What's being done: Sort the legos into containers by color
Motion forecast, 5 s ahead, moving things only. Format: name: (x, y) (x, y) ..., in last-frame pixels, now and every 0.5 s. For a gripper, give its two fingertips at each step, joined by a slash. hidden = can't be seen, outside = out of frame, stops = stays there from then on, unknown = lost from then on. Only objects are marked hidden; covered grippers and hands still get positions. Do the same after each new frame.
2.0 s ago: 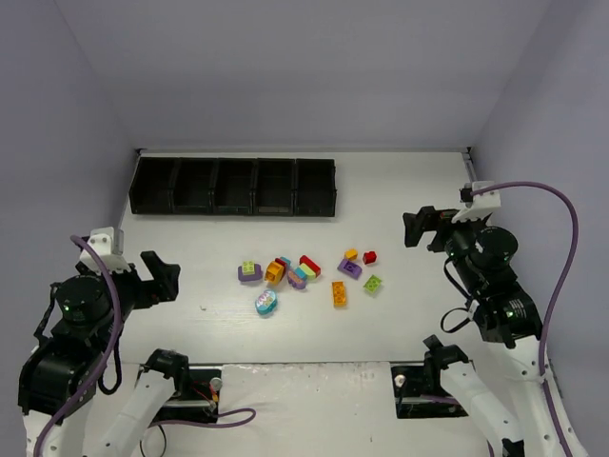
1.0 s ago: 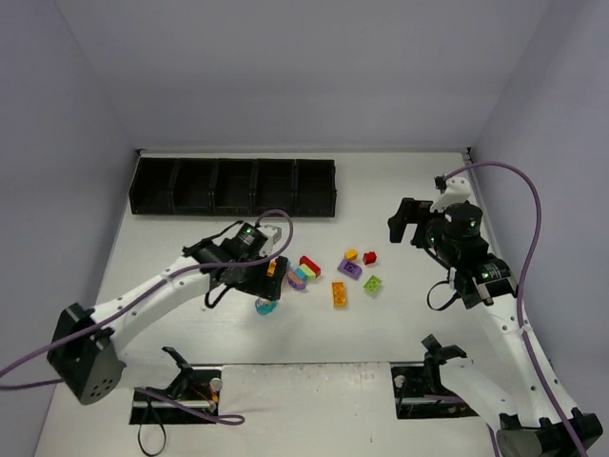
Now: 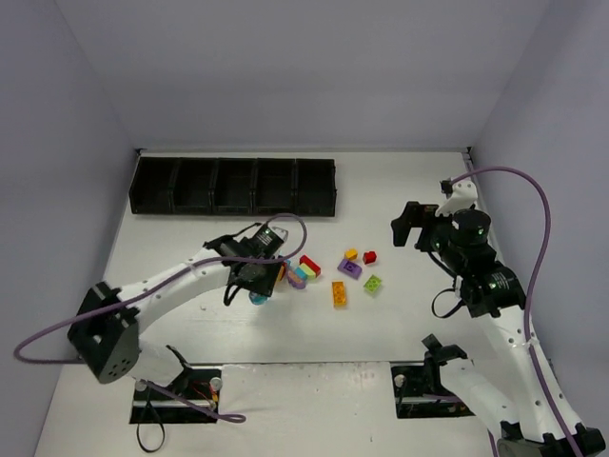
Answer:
teal oval lego: (259, 293) (179, 189) (154, 176) (161, 179) hidden (160, 184) (160, 184) (160, 184) (160, 184) hidden (160, 184)
long orange lego: (339, 293) (339, 293) (339, 293) (339, 293) (339, 293) (339, 293) (338, 293) (291, 233) (210, 184) (193, 180) (196, 190)
robot's left gripper: (259, 289)/(268, 292) (163, 169)/(174, 167) (152, 171)/(161, 169) (157, 171)/(175, 166) (244, 177)/(266, 180) (324, 265)/(347, 270) (335, 295)/(344, 296) (305, 243)/(312, 244) (198, 167)/(204, 166) (189, 180)/(204, 179) (229, 176)/(250, 178)
robot's right gripper: (393, 222)/(428, 222) (385, 224)/(419, 220) (377, 230)/(409, 223) (374, 231)/(406, 226) (379, 229)/(411, 225) (397, 233)/(431, 237) (404, 239)/(437, 246) (400, 240)/(434, 246) (385, 246)/(418, 248) stops

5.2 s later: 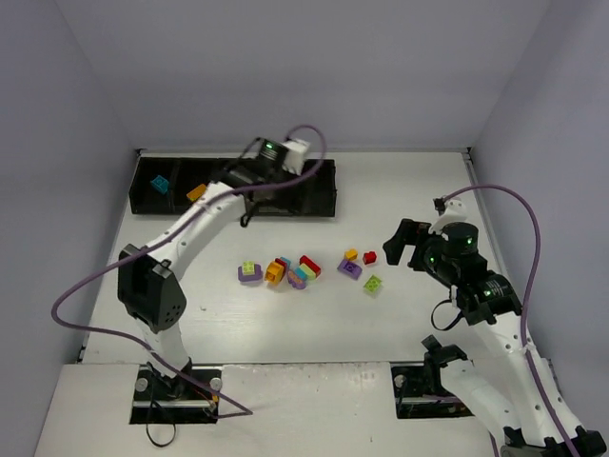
purple curved lego: (349, 268) (349, 268) (350, 268) (349, 269) (346, 271) hidden (229, 185) (233, 191) stops
robot's left gripper: (282, 198)/(304, 207) (331, 257)/(345, 273) (340, 259)/(352, 276) (350, 262)/(358, 275) (340, 276)/(344, 281) (271, 184)/(278, 186) (233, 186)/(242, 187) (244, 188)/(263, 189) (354, 269)/(372, 280) (366, 279)/(380, 288) (346, 268)/(352, 271)
robot's right gripper: (385, 245)/(417, 248) (389, 244)/(420, 248) (391, 246)/(422, 250) (392, 249)/(423, 252) (393, 249)/(424, 252) (391, 248)/(422, 252) (391, 248)/(422, 251) (392, 247)/(423, 251) (402, 246)/(434, 251) (407, 250)/(439, 253) (407, 249)/(439, 252)

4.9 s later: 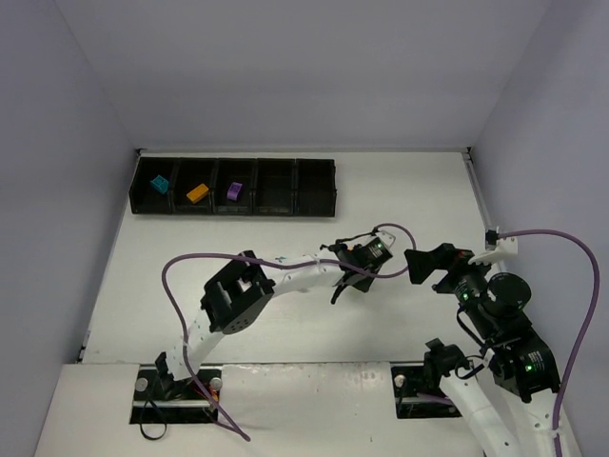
small orange lego: (356, 253) (356, 253) (356, 253) (356, 253) hidden hidden hidden hidden (185, 175) (190, 191) (191, 201)
robot's left gripper: (358, 278)/(364, 282) (291, 188)/(298, 190) (270, 185)/(286, 187) (310, 201)/(325, 209) (343, 254)/(353, 266) (351, 250)/(359, 261) (351, 253)/(355, 258) (268, 187)/(274, 189) (186, 175)/(193, 174) (185, 185)/(203, 182) (185, 187)/(206, 182)
robot's right gripper: (407, 250)/(439, 253) (403, 245)/(436, 249) (399, 244)/(432, 247) (400, 244)/(433, 247) (399, 247)/(432, 249) (399, 248)/(431, 249) (399, 249)/(431, 250) (394, 248)/(426, 249) (384, 245)/(416, 248) (375, 251)/(406, 257) (364, 257)/(393, 263)

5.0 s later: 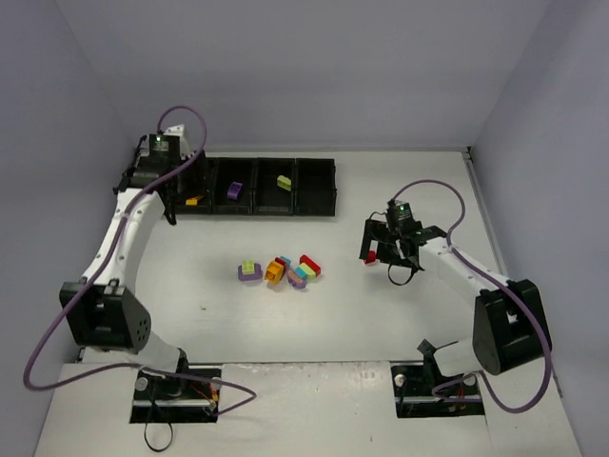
small red lego: (369, 257) (367, 257) (365, 257) (338, 244) hidden (315, 187) stops
pale lime square lego: (248, 268) (248, 268) (248, 268) (248, 268) (248, 268) (248, 268) (248, 268) (248, 268) (249, 261) (270, 233) (285, 222)
purple oval lego: (249, 273) (249, 273) (249, 273) (249, 273) (249, 273) (249, 273) (249, 273) (249, 273) (251, 265) (275, 233) (292, 223)
robot's left gripper: (191, 195)/(213, 190) (194, 246)/(219, 242) (197, 258)/(221, 254) (200, 259)/(224, 255) (205, 265)/(229, 260) (209, 265)/(232, 258) (230, 258)/(252, 254) (244, 265)/(259, 263) (246, 263)/(252, 262) (275, 222)/(280, 223) (286, 214)/(290, 220)
robot's right gripper: (362, 257)/(391, 263) (352, 262)/(378, 265) (359, 252)/(367, 253) (334, 243)/(343, 243) (305, 172)/(312, 171) (304, 177)/(320, 173) (319, 192)/(337, 187) (333, 219)/(352, 215) (332, 224)/(350, 221) (309, 230)/(330, 221) (298, 215)/(315, 213)

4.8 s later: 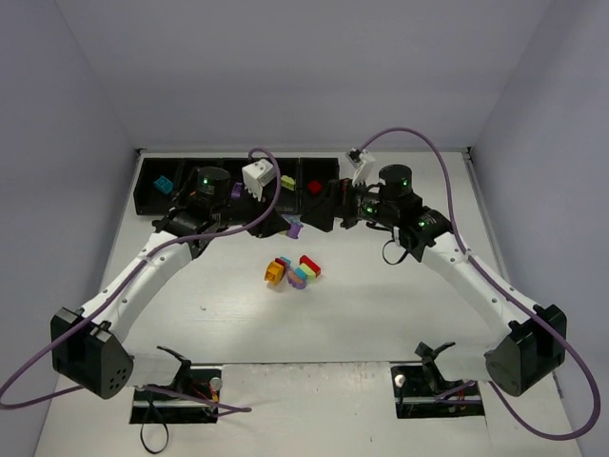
pale lime square lego: (284, 228) (287, 215) (289, 213) (290, 209) (289, 209) (285, 198) (280, 189) (274, 185) (270, 183) hidden hidden
purple oval lego: (289, 227) (297, 218) (301, 214) (303, 209) (308, 208) (314, 210) (320, 215) (325, 218) (328, 218) (324, 218) (320, 218)
robot's left gripper: (285, 220)/(289, 224) (291, 213)/(293, 220) (294, 211)/(296, 219) (294, 206)/(297, 213) (296, 206)/(298, 214) (292, 208)/(295, 214) (286, 168)/(291, 172) (274, 177)/(286, 182) (272, 174)/(292, 177) (297, 203)/(306, 209) (303, 203)/(306, 216)
robot's right gripper: (302, 218)/(320, 211) (295, 217)/(310, 220) (291, 214)/(298, 216) (297, 207)/(301, 209) (307, 205)/(310, 207) (315, 207)/(317, 208) (321, 211)/(324, 212) (325, 215)/(330, 215) (328, 215)/(333, 215) (319, 212)/(323, 210) (317, 216)/(318, 213)

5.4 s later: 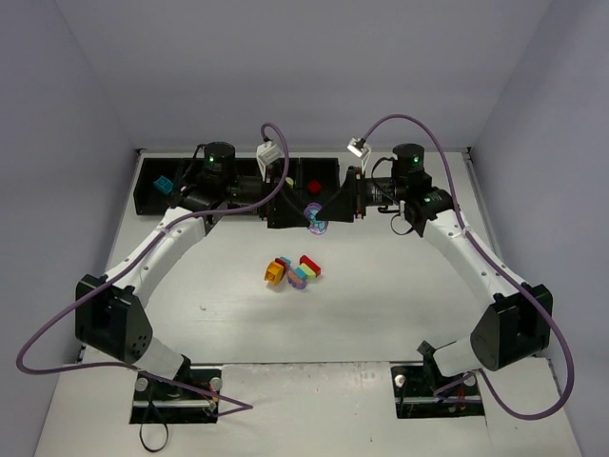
purple oval lego: (316, 219) (297, 209) (274, 198) (249, 182) (240, 191) hidden (235, 196) (235, 196) (235, 196) hidden hidden
orange, red and teal lego stack: (277, 270) (277, 270) (277, 270) (277, 270) (277, 270) (277, 270) (277, 270) (276, 269) (281, 256) (293, 235) (300, 224)
robot's left gripper: (310, 209)/(312, 222) (316, 221)/(316, 224) (307, 220)/(309, 223) (246, 185)/(252, 186) (230, 186)/(243, 187) (227, 189)/(250, 192) (262, 258)/(282, 268) (262, 266)/(280, 276) (270, 268)/(275, 272) (286, 216)/(290, 220) (290, 231)/(292, 236)
robot's right gripper: (316, 216)/(317, 213) (314, 216)/(315, 213) (315, 212)/(323, 201) (337, 202)/(355, 198) (339, 210)/(359, 205) (340, 212)/(359, 208) (334, 219)/(353, 214) (333, 223)/(352, 218) (334, 226)/(352, 220) (317, 232)/(332, 218) (311, 227)/(319, 208)

